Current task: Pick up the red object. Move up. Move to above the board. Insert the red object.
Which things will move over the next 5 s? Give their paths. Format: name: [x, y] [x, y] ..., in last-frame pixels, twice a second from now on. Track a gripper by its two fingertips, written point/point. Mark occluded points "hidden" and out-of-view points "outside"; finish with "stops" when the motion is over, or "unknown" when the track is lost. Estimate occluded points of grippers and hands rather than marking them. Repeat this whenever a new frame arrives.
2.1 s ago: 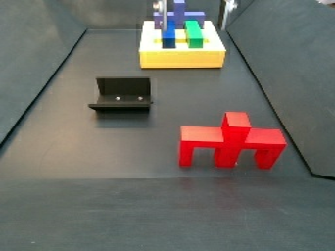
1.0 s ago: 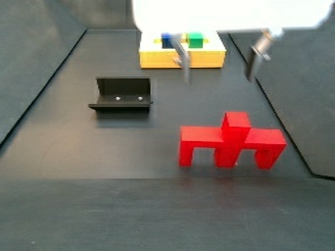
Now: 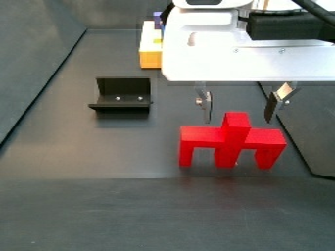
red three-legged block: [232, 140] [232, 140] [233, 140] [235, 139] [236, 137] [238, 136] [244, 120] [244, 72] [241, 16] [221, 2] hidden
gripper: [206, 117]/[264, 118] [208, 125]/[264, 123] [209, 127]/[265, 125] [225, 126]/[250, 125] [224, 123]/[249, 123] [224, 121]/[249, 121] [231, 101]/[259, 100] [261, 10]/[299, 10] outside outside outside

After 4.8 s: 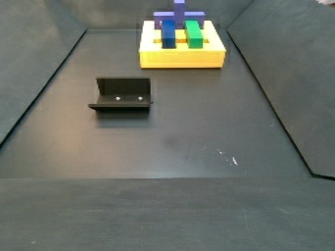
red three-legged block: hidden hidden hidden [186, 2] [183, 6] [181, 12] [181, 17] [183, 21] [183, 23] stops
gripper: outside outside outside outside outside outside [172, 1]/[187, 1] [175, 4]/[190, 4] [175, 8]/[189, 8] stops

